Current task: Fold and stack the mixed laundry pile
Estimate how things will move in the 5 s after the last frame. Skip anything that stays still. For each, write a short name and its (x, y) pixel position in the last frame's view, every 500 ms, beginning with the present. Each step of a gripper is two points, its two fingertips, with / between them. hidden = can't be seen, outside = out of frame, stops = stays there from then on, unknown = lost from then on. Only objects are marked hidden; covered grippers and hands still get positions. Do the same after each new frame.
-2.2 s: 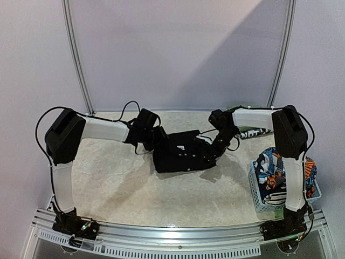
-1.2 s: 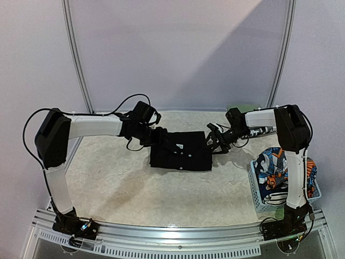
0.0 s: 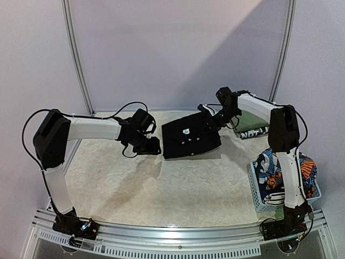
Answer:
black buttoned shirt: (190, 137) (215, 122) (228, 116) (237, 111) (246, 106) (251, 107) (252, 111) stops
robot's left gripper: (151, 153)/(161, 153) (147, 152)/(157, 152) (147, 156)/(157, 156) (151, 159)/(161, 160) (156, 158)/(166, 159) (157, 159)/(167, 160) (157, 159)/(167, 161) (157, 162)/(167, 163) (157, 161)/(167, 162) (156, 162)/(166, 163) (154, 161)/(165, 162)
robot's right gripper: (202, 133)/(203, 133) (227, 119)/(228, 118) (239, 110)/(240, 109) (245, 108)/(245, 107) (258, 101)/(258, 100) (264, 110)/(266, 107) (263, 111)/(274, 101) (251, 96)/(260, 89) (241, 120)/(247, 111) (244, 121)/(246, 118) (241, 122)/(250, 111)

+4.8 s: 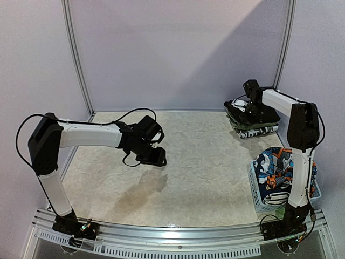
orange and blue patterned shorts: (285, 168) (285, 168) (285, 168) (285, 168) (286, 163) (278, 135) (214, 114) (206, 156) (199, 192) (200, 192) (192, 186)
robot's left gripper: (156, 163)/(166, 164) (142, 139)/(162, 145) (127, 126)/(149, 132) (138, 136)/(155, 142) (139, 137)/(156, 144) (137, 135)/(153, 142) (119, 125)/(137, 131) (117, 135)/(134, 142) (115, 169)/(130, 171) (85, 164)/(100, 158) (79, 166)/(94, 160)
robot's right gripper: (243, 122)/(247, 117) (245, 104)/(259, 93) (275, 128)/(290, 120) (292, 155)/(303, 147) (298, 153)/(298, 153) (281, 78)/(281, 78) (222, 76)/(222, 76) (224, 107)/(231, 102) (188, 160)/(185, 143) (160, 208)/(152, 191) (156, 188)/(155, 185)

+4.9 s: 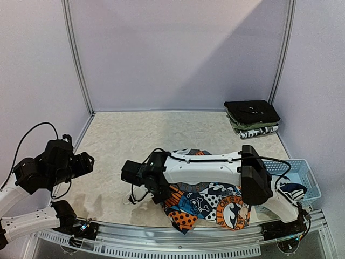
orange and blue patterned shorts: (201, 192) (137, 151) (152, 151) (155, 151) (155, 151) (155, 151) (155, 151) (155, 151) (155, 151) (156, 149) (159, 134)
robot's left gripper: (79, 166)/(94, 160) (76, 160)/(92, 155) (84, 152)/(101, 151) (106, 148)/(122, 148) (92, 161)/(107, 156) (83, 167)/(97, 159) (82, 169)/(94, 159) (86, 165)/(93, 158) (88, 162)/(94, 156) (90, 162)/(94, 157) (93, 156)/(93, 156)
robot's right gripper: (161, 193)/(158, 187) (147, 82)/(147, 82) (218, 150)/(221, 140) (195, 118)/(201, 112) (191, 162)/(195, 160) (187, 162)/(191, 159) (186, 165)/(189, 164) (187, 158)/(188, 157) (188, 158)/(188, 158) (189, 159)/(189, 159) (194, 152)/(194, 152)

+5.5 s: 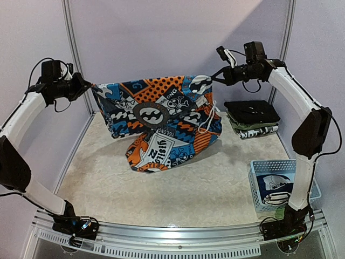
orange and blue patterned shorts: (162, 119) (160, 98) (159, 78) (159, 91) (164, 107) (162, 108) (156, 92) (157, 104) (160, 154) (162, 177) (162, 177)
robot's left gripper: (90, 85)/(90, 85) (93, 51)/(93, 51) (93, 33)/(93, 33) (89, 42)/(89, 41) (81, 57)/(81, 57) (100, 77)/(100, 77) (82, 16)/(82, 16) (98, 112)/(98, 112) (82, 146)/(87, 139) (109, 135)/(119, 131) (170, 162)/(179, 168)
robot's right gripper: (213, 78)/(213, 78) (219, 48)/(219, 48) (218, 36)/(218, 35) (225, 59)/(225, 59) (234, 55)/(234, 54) (213, 73)/(213, 73) (213, 42)/(213, 42) (223, 129)/(223, 128) (241, 165)/(240, 158) (219, 142)/(226, 139) (216, 153)/(225, 153)

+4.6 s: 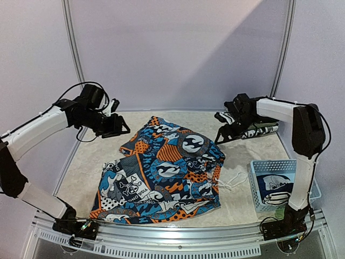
orange and blue patterned shorts: (162, 177) (162, 177) (162, 177) (160, 176) (154, 173) (163, 176) (165, 176) (168, 177) (171, 176) (175, 175) (175, 175)
robot's left gripper: (121, 134)/(130, 132) (186, 174)/(194, 185) (212, 187)/(217, 202) (209, 198)/(212, 209) (198, 176)/(198, 177) (224, 195)/(224, 207) (182, 127)/(193, 138) (166, 182)/(174, 191) (160, 190)/(169, 198) (141, 108)/(152, 108) (145, 135)/(154, 133)
robot's right gripper: (216, 143)/(225, 141) (218, 154)/(224, 153) (219, 155)/(220, 155) (217, 155)/(219, 155) (206, 135)/(207, 135) (218, 137)/(222, 140) (220, 132)/(226, 133) (205, 169)/(208, 168) (215, 172)/(220, 168) (211, 138)/(217, 131) (208, 144)/(213, 141)

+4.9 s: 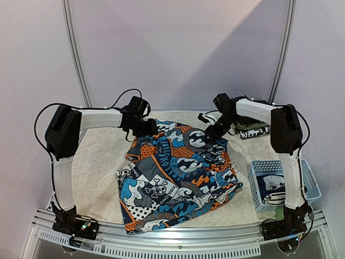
orange and blue patterned shorts: (175, 175) (176, 174) (176, 174) (176, 174) (176, 174) (176, 174) (176, 171) (177, 163) (177, 156) (179, 154) (181, 153)
robot's left gripper: (147, 132)/(157, 131) (136, 143)/(145, 140) (130, 107)/(142, 109) (140, 187)/(146, 200) (137, 216)/(142, 231) (134, 227)/(138, 241) (134, 223)/(134, 223) (123, 168)/(123, 168) (124, 124)/(124, 124) (151, 99)/(151, 99) (157, 103)/(157, 103)
robot's right gripper: (206, 141)/(212, 138) (208, 144)/(217, 138) (221, 130)/(230, 119) (247, 187)/(243, 174) (240, 190)/(234, 176) (238, 192)/(236, 188) (237, 187)/(236, 186) (236, 177)/(236, 176) (234, 164)/(233, 163) (232, 158)/(232, 157) (226, 146)/(226, 146)

